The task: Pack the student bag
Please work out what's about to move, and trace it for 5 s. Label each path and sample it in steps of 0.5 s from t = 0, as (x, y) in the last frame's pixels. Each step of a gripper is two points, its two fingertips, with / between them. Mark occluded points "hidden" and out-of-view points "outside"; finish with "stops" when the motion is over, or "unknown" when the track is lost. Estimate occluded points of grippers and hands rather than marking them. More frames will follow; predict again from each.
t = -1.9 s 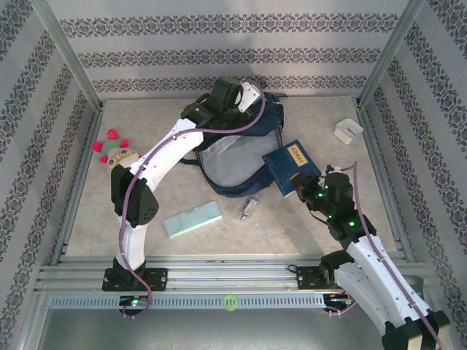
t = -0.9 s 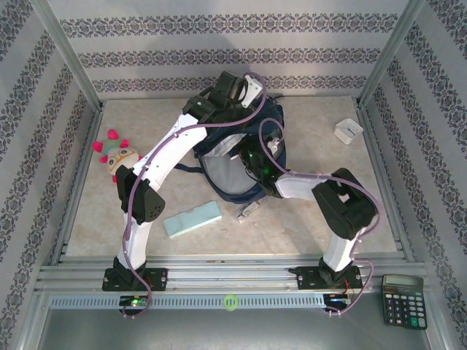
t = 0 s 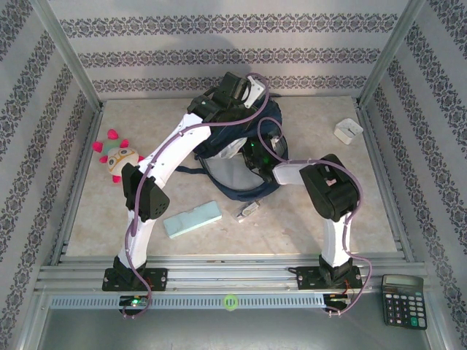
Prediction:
navy blue backpack: (240, 147) (240, 146) (239, 145) (239, 144) (238, 143) (244, 136) (244, 136) (244, 137) (240, 139) (239, 142) (237, 145)
left gripper: (252, 114)/(250, 117) (234, 120)/(233, 125) (216, 126)/(215, 133) (198, 132)/(197, 141) (188, 144)/(187, 153) (190, 163)/(188, 171) (203, 160)/(198, 170) (206, 146)/(201, 156) (209, 156)/(204, 164) (213, 165)/(209, 172) (213, 172)/(209, 178)
right gripper: (242, 147)/(250, 142) (235, 161)/(243, 159) (228, 175)/(236, 176) (220, 188)/(230, 192) (223, 186)/(232, 191) (245, 166)/(249, 168) (246, 165)/(250, 168) (244, 163)/(247, 166) (238, 161)/(242, 165) (237, 165)/(241, 172) (244, 172)/(249, 183)

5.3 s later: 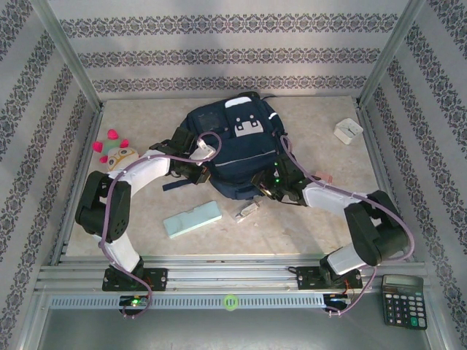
navy blue backpack: (236, 145) (231, 145) (225, 145) (220, 144) (220, 144) (220, 144) (220, 144) (221, 144) (222, 145) stops
left gripper: (210, 175)/(207, 182) (213, 178)/(208, 184) (215, 181)/(210, 186) (217, 184)/(212, 189) (208, 189)/(203, 192) (205, 182)/(201, 187) (205, 177)/(202, 182) (205, 178)/(202, 182) (208, 180)/(206, 183) (219, 186)/(216, 189) (229, 191)/(226, 194)
right gripper: (253, 179)/(260, 192) (251, 175)/(256, 186) (249, 170)/(252, 180) (247, 165)/(248, 174) (221, 166)/(224, 176) (214, 172)/(217, 182) (216, 173)/(220, 182) (220, 176)/(222, 183) (225, 178)/(227, 185) (231, 181)/(233, 188) (236, 184)/(238, 190)

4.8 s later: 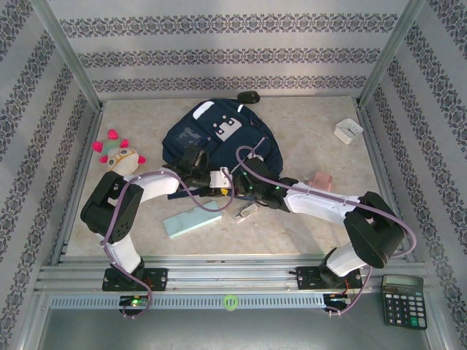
left gripper: (228, 192)/(225, 195) (230, 189)/(227, 192) (231, 186)/(228, 189) (231, 183)/(228, 187) (231, 180)/(228, 184) (232, 186)/(228, 189) (246, 193)/(242, 196) (250, 192)/(247, 195) stops
right gripper: (234, 183)/(236, 190) (240, 185)/(241, 191) (248, 183)/(249, 189) (257, 181)/(258, 185) (266, 178)/(267, 182) (265, 183)/(266, 187) (264, 185)/(265, 189) (263, 186)/(264, 190) (262, 187)/(263, 191) stops

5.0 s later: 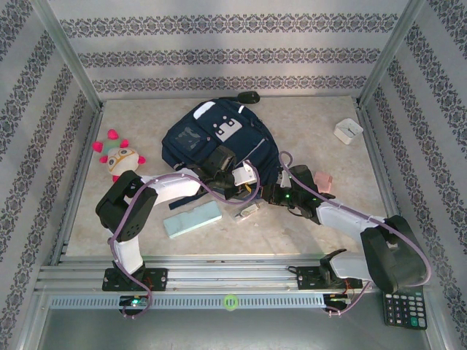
navy blue backpack: (223, 147) (223, 147) (225, 148) (224, 148) (223, 149) (218, 150) (214, 151) (211, 151) stops
light blue pencil case: (193, 219) (193, 219) (193, 219) (193, 219) (193, 219) (193, 219) (191, 220) (184, 223) (177, 227) stops
left gripper: (251, 191)/(248, 194) (251, 191)/(248, 194) (242, 185)/(239, 188) (236, 189)/(233, 192) (248, 194)/(245, 196) (232, 192)/(229, 195) (229, 196)/(226, 199) (220, 195)/(217, 198) (211, 194)/(208, 197) (218, 191)/(212, 196) (218, 185)/(214, 191)
right gripper: (260, 190)/(261, 194) (259, 190)/(260, 193) (268, 187)/(269, 190) (265, 186)/(266, 190) (269, 186)/(270, 190) (262, 181)/(263, 185) (251, 186)/(252, 191) (250, 187)/(251, 194) (250, 189)/(251, 196) (243, 187)/(245, 197) (238, 184)/(242, 197)

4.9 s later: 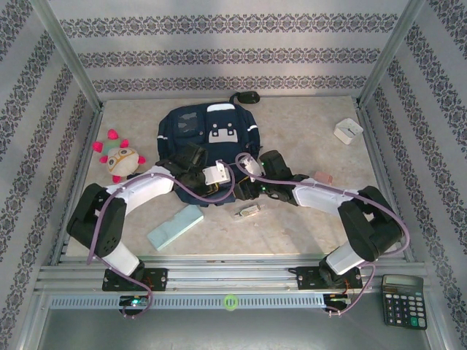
navy blue backpack: (209, 152) (210, 153) (211, 153) (211, 153) (211, 153) (211, 154) (210, 156) (210, 157) (209, 158) (209, 159) (212, 162)
left gripper: (218, 187)/(214, 192) (218, 179)/(215, 185) (222, 178)/(219, 183) (223, 178)/(221, 181) (223, 177)/(220, 181) (219, 180)/(217, 184) (215, 184)/(212, 187) (215, 186)/(212, 190) (230, 184)/(227, 187) (227, 181)/(224, 185) (214, 177)/(208, 184)
right gripper: (237, 183)/(240, 197) (239, 187)/(248, 200) (241, 183)/(248, 196) (238, 179)/(243, 190) (235, 180)/(241, 191) (240, 179)/(245, 190) (246, 179)/(250, 188) (252, 177)/(255, 186) (254, 175)/(257, 184) (259, 165)/(260, 174) (264, 163)/(268, 174)

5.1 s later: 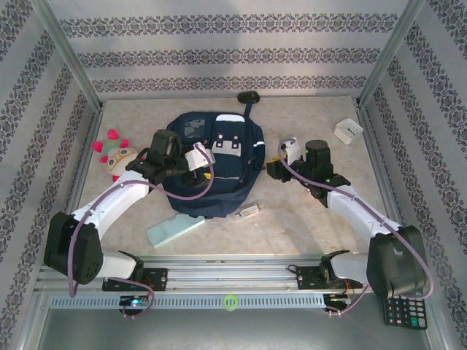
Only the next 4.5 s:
left gripper: (212, 176)/(204, 184) (215, 184)/(209, 194) (214, 182)/(210, 190) (211, 170)/(207, 174) (210, 169)/(207, 172) (211, 169)/(208, 173) (212, 170)/(209, 174) (212, 170)/(209, 174) (214, 166)/(211, 169) (217, 163)/(214, 167)
right gripper: (266, 163)/(270, 175) (257, 176)/(265, 187) (256, 180)/(265, 191) (259, 166)/(268, 175) (254, 154)/(262, 161) (253, 158)/(261, 164) (252, 162)/(259, 167) (252, 164)/(258, 168) (252, 162)/(258, 166) (249, 164)/(255, 168)

